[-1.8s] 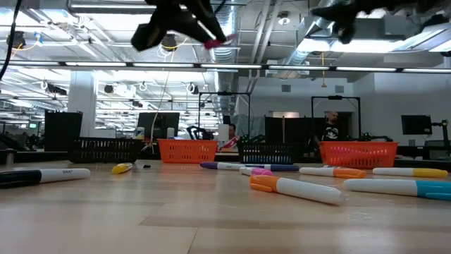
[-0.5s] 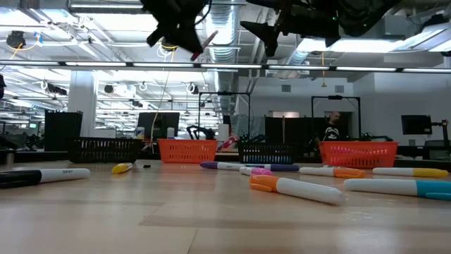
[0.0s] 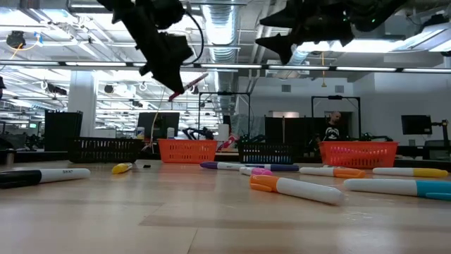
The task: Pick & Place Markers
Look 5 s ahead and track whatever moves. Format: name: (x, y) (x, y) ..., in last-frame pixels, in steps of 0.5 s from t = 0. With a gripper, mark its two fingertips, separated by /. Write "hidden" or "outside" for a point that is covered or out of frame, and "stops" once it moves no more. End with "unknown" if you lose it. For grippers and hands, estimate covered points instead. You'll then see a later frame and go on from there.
pink marker: (188, 86) (199, 123) (195, 131) (192, 133) (189, 135) hidden hidden hidden hidden hidden hidden
robot's left gripper: (180, 93)/(182, 93) (192, 126)/(193, 127) (184, 136)/(184, 136) (180, 137)/(180, 138) (177, 137)/(178, 138) (176, 136)/(178, 139) (201, 78)/(207, 73) (213, 40)/(220, 29) (200, 63)/(210, 52) (206, 61)/(217, 50) (200, 71)/(211, 63)
robot's right gripper: (260, 23)/(256, 40) (280, 20)/(276, 35) (294, 13)/(291, 27) (300, 9)/(297, 23) (300, 9)/(296, 23) (300, 9)/(296, 23) (301, 13)/(298, 28) (302, 14)/(299, 31) (316, 47)/(315, 63) (326, 93)/(339, 109) (332, 143)/(351, 148)

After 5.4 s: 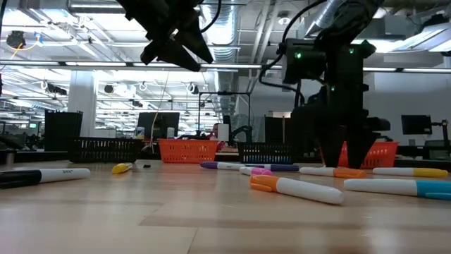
green-capped marker: (337, 169) (341, 169) (353, 170) (360, 171) (367, 171) (363, 171) (349, 168) (310, 126) (270, 43) (259, 25) (256, 20)
robot's left gripper: (201, 70)/(212, 62) (202, 69)/(212, 60) (202, 67)/(212, 59) (202, 67)/(212, 59) (202, 67)/(212, 59) (202, 67)/(212, 59) (202, 67)/(212, 59) (202, 68)/(211, 60) (211, 61)/(221, 52) (216, 21)/(222, 4) (225, 1)/outside
robot's right gripper: (332, 171)/(352, 171) (336, 172)/(348, 171) (333, 160)/(334, 160) (335, 160)/(342, 160) (345, 174)/(358, 170) (346, 179)/(353, 177) (338, 172)/(340, 171) (299, 126)/(301, 127) (260, 40)/(260, 43) (251, 19)/(252, 22) (248, 8)/(248, 12)

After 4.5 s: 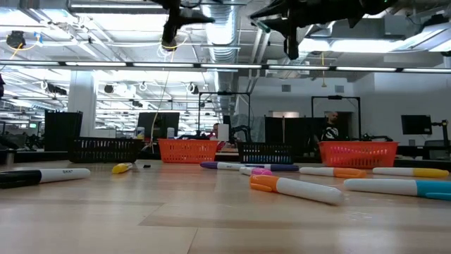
green-capped marker: (259, 25) (256, 20) (253, 15) (250, 10) (248, 7) (240, 5) (229, 3) (234, 3) (234, 2) (230, 5) (220, 14)
robot's left gripper: (216, 21)/(222, 4) (225, 1)/outside (239, 8)/outside (241, 13)/outside (242, 16)/outside (242, 12)/outside (242, 7)/outside (235, 2)/outside outside (235, 4)/(235, 1) (229, 14)/(230, 11)
robot's right gripper: (251, 19)/(252, 22) (248, 8)/(248, 12) (247, 4)/(247, 8) (246, 6)/(246, 10) (244, 2)/(244, 6) (243, 2)/(243, 6) outside/(224, 0) outside outside/(229, 0) outside/(231, 4) (235, 10)/(235, 15)

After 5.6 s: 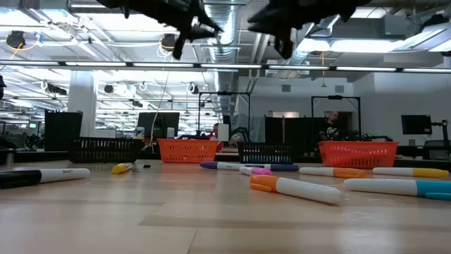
green-capped marker: (206, 28) (192, 94) (189, 123) (185, 128) (183, 131) hidden hidden hidden hidden hidden hidden
robot's left gripper: (223, 36)/(224, 33) (205, 80)/(207, 80) (205, 114)/(206, 115) (199, 124)/(200, 125) (203, 134)/(204, 135) (204, 137)/(206, 138) (210, 105)/(214, 106) (232, 52)/(238, 45) (237, 23)/(244, 9) (224, 33)/(234, 19) (175, 94)/(192, 85)
robot's right gripper: (249, 24)/(249, 29) (274, 40)/(275, 43) (277, 45)/(277, 47) (287, 38)/(287, 41) (309, 39)/(308, 42) (312, 39)/(312, 42) (312, 41)/(312, 44) stops

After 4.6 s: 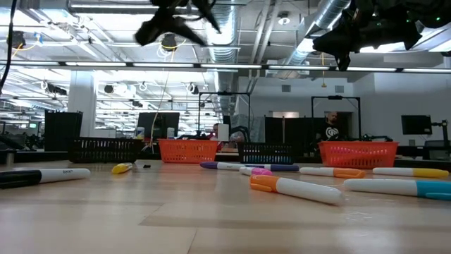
robot's left gripper: (210, 46)/(221, 33) (160, 106)/(178, 99) (186, 96)/(202, 87) (243, 115)/(255, 106) (252, 111)/(260, 105) (279, 142)/(285, 139) (275, 151)/(279, 150) (269, 157)/(274, 157) (259, 179)/(263, 180) (260, 175)/(266, 176) (262, 173)/(268, 175)

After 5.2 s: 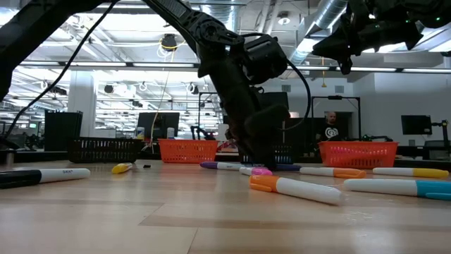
navy-capped marker: (266, 168) (266, 168) (266, 167) (258, 124) (245, 58) (233, 16) (220, 68) (206, 92) (196, 122) (190, 139) hidden
purple-capped marker: (223, 166) (214, 167) (204, 167) stops
robot's left gripper: (263, 173)/(269, 175) (269, 171)/(274, 172) (274, 170)/(277, 170) (279, 128)/(281, 127) (268, 44)/(269, 40) outside (231, 72)/(233, 69) (209, 94)/(211, 94) (198, 127)/(199, 127) (197, 139)/(198, 139) (197, 143)/(199, 143)

